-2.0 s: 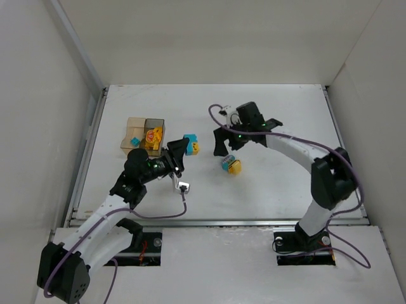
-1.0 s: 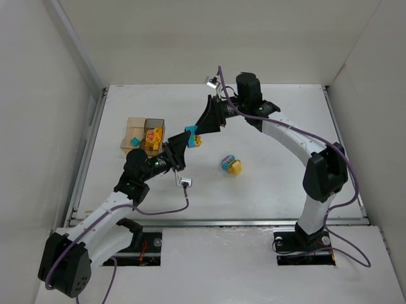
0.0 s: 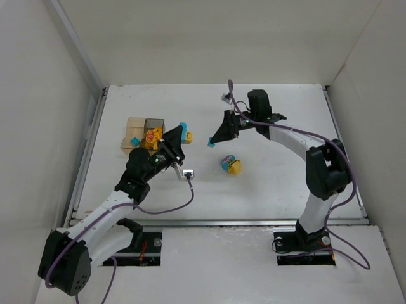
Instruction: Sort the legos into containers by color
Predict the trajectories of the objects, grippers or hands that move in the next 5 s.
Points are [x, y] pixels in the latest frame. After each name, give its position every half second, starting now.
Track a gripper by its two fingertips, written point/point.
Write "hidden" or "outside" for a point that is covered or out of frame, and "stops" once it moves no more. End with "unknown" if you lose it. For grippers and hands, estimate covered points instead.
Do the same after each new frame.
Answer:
long teal brick: [183, 132] [178, 130] [160, 126] [119, 119] [120, 121] [126, 123] [151, 136] [165, 134] [170, 138] [171, 139] [160, 133]
small teal brick: [211, 142] [214, 140] [200, 140] hidden hidden hidden [131, 145] stops
small yellow face brick: [189, 137] [184, 134] [166, 127] [122, 113] [122, 115] [129, 117] [159, 136] [173, 137] [177, 143] [178, 144] [194, 138]
robot's left gripper: [182, 127]/[181, 131] [177, 126]/[177, 129] [157, 117]/[159, 123] [112, 118]/[121, 118] [114, 120]/[123, 121] [118, 121]/[127, 122] [148, 132]/[151, 137] [163, 130]/[163, 132] [168, 134]/[168, 135] [169, 135]/[168, 137] [156, 129]/[157, 134]
robot's right gripper: [211, 141]/[211, 141] [215, 140]/[218, 140] [186, 125]/[190, 123] [134, 121]/[139, 118] [131, 128]/[136, 126] [131, 131]/[144, 124] [195, 95]/[205, 83] [183, 142]/[185, 133] [177, 143]/[175, 136] [174, 144]/[173, 142] [190, 137]/[191, 135]

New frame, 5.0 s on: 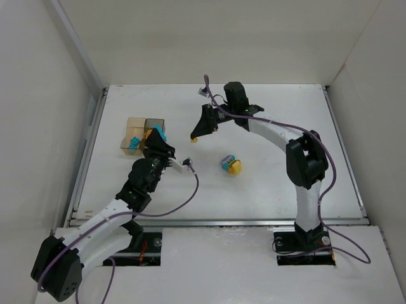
long teal brick: [160, 133] hidden hidden hidden [138, 130] [138, 130] [138, 130] [138, 130] [138, 130] hidden hidden
small yellow face brick: [194, 138] [200, 128] [193, 118] [167, 128] [159, 129] [159, 134] stops
rounded teal printed brick: [228, 162] [228, 162] [228, 162] [228, 162] [228, 162] [228, 162] [228, 162] [228, 162] [228, 163] [228, 163] [223, 153]
yellow black-striped brick: [233, 166] [233, 166] [233, 166] [233, 166] [233, 166] [233, 166] [233, 166] [233, 166] [233, 167] [233, 168] [229, 157]
robot's left gripper: [156, 129]/[157, 134] [146, 117]/[151, 122] [122, 122]/[129, 123] [122, 131]/[142, 133] [107, 119]/[130, 116] [102, 116]/[126, 111] [85, 85]/[112, 80] [113, 88]/[136, 86] [131, 98]/[155, 99] [138, 103]/[163, 106] [146, 105]/[168, 112]
robot's right gripper: [190, 137]/[191, 135] [196, 127]/[198, 126] [197, 116]/[201, 116] [159, 124]/[163, 122] [154, 122]/[159, 120] [148, 126]/[161, 120] [199, 97]/[220, 87] [233, 156]/[252, 151] [224, 169]/[241, 162] [228, 173]/[241, 168] [222, 164]/[233, 156]

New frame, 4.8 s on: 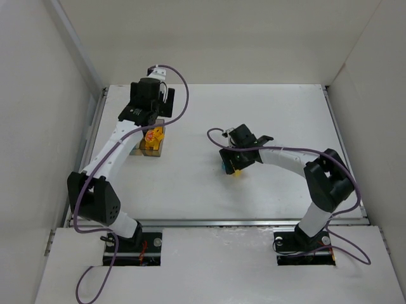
rounded teal printed brick: [228, 163] [215, 135] [200, 144] [194, 149] [183, 141] hidden hidden hidden hidden hidden [137, 139]
yellow black-striped brick: [233, 168] [220, 139] [208, 147] [202, 150] [207, 150] [194, 133] [172, 116] hidden hidden [151, 125] [151, 125]
flat yellow brick: [237, 171] [242, 183] stops
robot's left gripper: [141, 103]/[165, 107] [148, 103]/[165, 122] [190, 131]/[187, 144] [198, 148]/[197, 151] [190, 140]/[188, 145] [145, 122]/[151, 126] [126, 118]/[133, 117] [124, 140]/[141, 137] [114, 136]/[136, 131] [113, 135]/[135, 130] [101, 138]/[125, 132]
robot's right gripper: [227, 172]/[240, 166] [214, 138]/[222, 129] [208, 155]/[209, 144] [201, 158]/[201, 146] [203, 157]/[204, 147] [192, 131]/[197, 124] [167, 115]/[175, 111] [149, 127]/[157, 122] [148, 127]/[158, 122] [148, 126]/[162, 119] [210, 137]/[229, 130]

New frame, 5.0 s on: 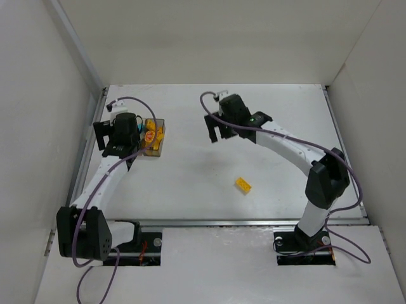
flat yellow brick: [243, 185] [244, 186] [221, 162] [169, 113] [151, 128] [142, 133] [141, 133] hidden [141, 132] [142, 132] [144, 131]
robot's left gripper: [101, 138]/[125, 132] [100, 149]/[125, 143] [98, 150]/[123, 144] [97, 151]/[121, 144] [97, 151]/[121, 143] [97, 151]/[121, 143] [97, 151]/[121, 143] [113, 137]/[136, 140] [145, 109]/[158, 124] [144, 118]/[150, 134] [141, 119]/[145, 134]
robot's right gripper: [210, 137]/[229, 130] [233, 185]/[250, 176] [238, 187]/[245, 184] [162, 110]/[168, 109] [146, 128]/[150, 129] [142, 128]/[154, 130] [140, 122]/[151, 122] [153, 115]/[165, 114] [208, 105]/[222, 98] [214, 121]/[225, 114] [214, 122]/[224, 115]

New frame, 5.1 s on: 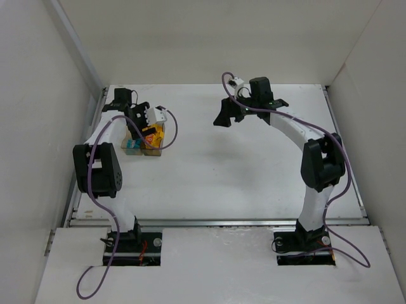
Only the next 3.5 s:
flat yellow brick: [145, 131] [145, 131] hidden hidden [155, 130] stops
robot's left gripper: [141, 119]/[145, 135] [145, 124]/[147, 136] [145, 127]/[147, 133] [150, 110]/[153, 115] [155, 120]/[160, 123] [150, 115]/[165, 127] [94, 101]/[117, 101] [60, 128]/[84, 122]
robot's right gripper: [214, 123]/[224, 116] [213, 124]/[224, 117] [213, 125]/[224, 118] [213, 125]/[224, 119] [213, 126]/[224, 119] [214, 125]/[224, 119] [242, 109]/[258, 110] [294, 89]/[315, 98]

